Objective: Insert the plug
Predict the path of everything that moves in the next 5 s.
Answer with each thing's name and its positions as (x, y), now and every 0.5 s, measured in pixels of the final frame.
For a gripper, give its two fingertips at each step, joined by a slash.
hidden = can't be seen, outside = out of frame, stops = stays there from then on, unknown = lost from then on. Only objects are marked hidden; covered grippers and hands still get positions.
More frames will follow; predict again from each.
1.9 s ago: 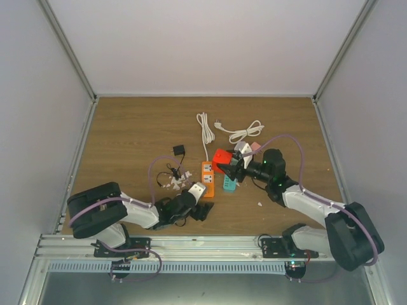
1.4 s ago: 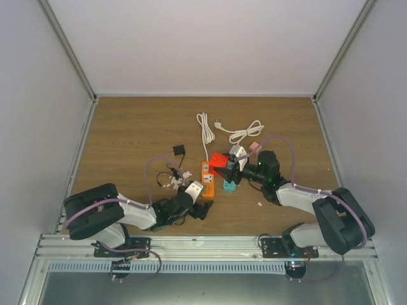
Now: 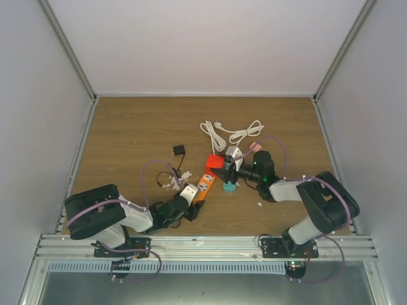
red cube adapter: (214, 165) (209, 168) (210, 167) (212, 167) (213, 166) (211, 166) (209, 165) (207, 165) (208, 165) (206, 165) (204, 163)
orange power strip: (205, 184) (205, 184) (206, 184) (207, 183) (207, 182) (206, 182) (204, 180) (203, 180) (203, 179) (201, 179) (199, 178)
robot's left gripper: (193, 194)/(204, 202) (194, 193)/(205, 200) (194, 193)/(205, 200) (195, 192)/(205, 198) (196, 191)/(206, 198) (196, 191)/(206, 197) (194, 189)/(205, 195) (193, 189)/(204, 194) (193, 188)/(203, 194) stops
robot's right gripper: (211, 169)/(218, 157) (206, 172)/(213, 160) (207, 170)/(214, 159) (210, 171)/(218, 160) (209, 170)/(217, 159) (208, 170)/(217, 159) (205, 168)/(213, 157) (204, 171)/(211, 159) (205, 172)/(212, 162) (201, 171)/(208, 160) (201, 171)/(208, 161)

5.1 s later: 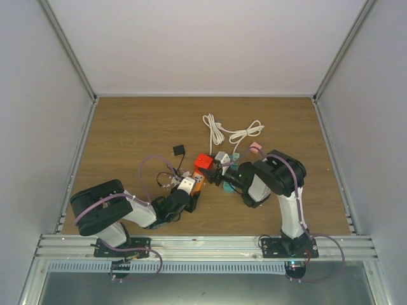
red cube adapter: (203, 163) (202, 163) (204, 164) (207, 166) (210, 169) (209, 169) (210, 167) (211, 165) stops
robot's left gripper: (189, 187)/(200, 193) (188, 187)/(199, 192) (188, 187)/(198, 191) (192, 189)/(202, 195) (194, 191)/(204, 196) (194, 190)/(204, 195) (194, 189)/(205, 195) (196, 188)/(206, 193) (193, 183)/(212, 191) (199, 178)/(218, 191) (193, 181)/(212, 194)
robot's right gripper: (199, 171)/(207, 160) (197, 171)/(205, 161) (197, 172)/(204, 161) (204, 185)/(216, 168) (210, 177)/(224, 159) (213, 161)/(213, 161) (207, 164)/(207, 164) (218, 164)/(235, 148) (251, 149)/(272, 148) (247, 145)/(265, 144) (244, 142)/(261, 142)

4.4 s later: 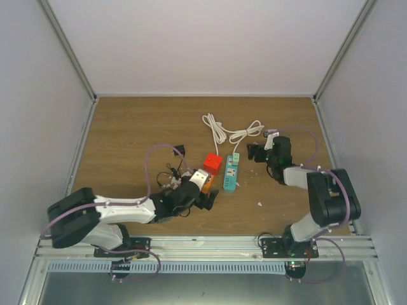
pink plug: (255, 147) hidden hidden hidden (245, 150) (225, 176) (224, 175) (223, 174) (223, 174) (221, 173) (211, 170)
robot's left gripper: (198, 179)/(218, 191) (193, 180)/(212, 193) (191, 183)/(210, 195) (188, 185)/(207, 196) (193, 172)/(211, 180) (204, 168)/(223, 174) (206, 176)/(221, 181) (213, 178)/(225, 183) (218, 178)/(225, 181) (219, 177)/(223, 179) (208, 170)/(213, 172)
robot's right gripper: (248, 145)/(266, 145) (245, 141)/(261, 141) (245, 148)/(259, 147) (249, 150)/(257, 150) (240, 154)/(249, 150) (221, 181)/(227, 173) (219, 181)/(226, 172) (218, 180)/(225, 172) (218, 181)/(225, 172) (216, 183)/(228, 168) (231, 174)/(253, 158)

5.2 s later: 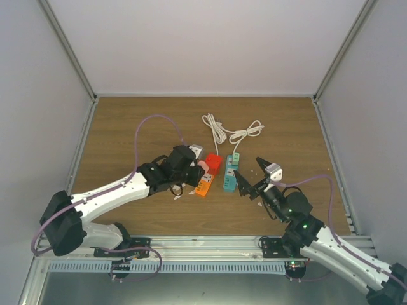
red cube adapter: (212, 163) (213, 163) (214, 164) (214, 163) (214, 163) (214, 163) (215, 163) (216, 163) (214, 162) (202, 162) (203, 166)
orange power strip: (207, 179) (207, 179) (208, 179) (208, 179) (208, 178) (208, 178) (209, 178) (209, 178) (208, 178) (195, 180) (197, 184)
robot's left gripper: (198, 170)/(203, 172) (200, 179)/(206, 182) (204, 177)/(210, 180) (207, 177)/(212, 179) (207, 176)/(213, 179) (207, 176)/(213, 179) (206, 177)/(212, 179) (207, 178)/(212, 180) (206, 177)/(212, 179) (192, 176)/(198, 178) (190, 179)/(196, 181)

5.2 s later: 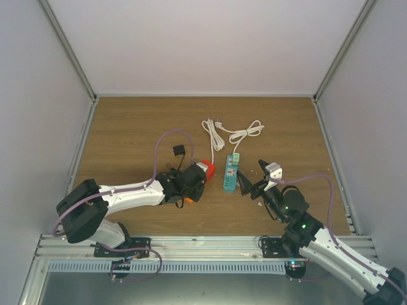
red cube adapter: (205, 169) (213, 165) (218, 163) (212, 167) (210, 167) (214, 163) stops
orange power strip: (198, 186) (206, 181) (211, 179) (205, 183) (203, 183) (208, 179) stops
robot's left gripper: (195, 184)/(201, 187) (206, 180)/(211, 182) (208, 178)/(214, 181) (201, 182)/(207, 185) (200, 183)/(205, 186) (205, 181)/(211, 183) (187, 188)/(208, 199) (165, 165)/(185, 167) (169, 153)/(186, 157) (166, 149)/(182, 154) (174, 145)/(188, 151)

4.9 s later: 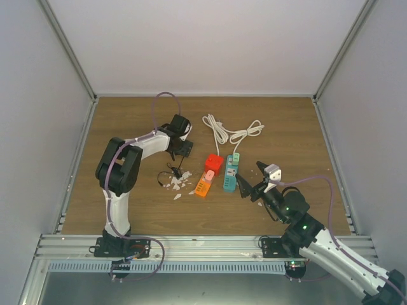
black power adapter: (182, 149) (180, 152) (180, 156) (194, 160) (203, 177) (203, 176) (203, 176) (204, 176) (205, 175) (218, 167) (234, 172)
robot's left gripper: (174, 144)/(188, 150) (174, 150)/(185, 154) (174, 153)/(187, 157) (192, 155)/(202, 162) (200, 170)/(207, 183) (201, 168)/(209, 181) (201, 168)/(209, 181) (201, 168)/(210, 181) (201, 166)/(209, 180) (198, 158)/(212, 181) (187, 136)/(202, 154)
robot's right gripper: (237, 175)/(257, 162) (237, 175)/(257, 162) (236, 175)/(256, 162) (225, 178)/(242, 165) (224, 171)/(236, 167) (210, 177)/(219, 173) (204, 178)/(213, 173) (202, 176)/(210, 172) (202, 174)/(205, 173) (217, 167)/(222, 165) (233, 171)/(239, 170)

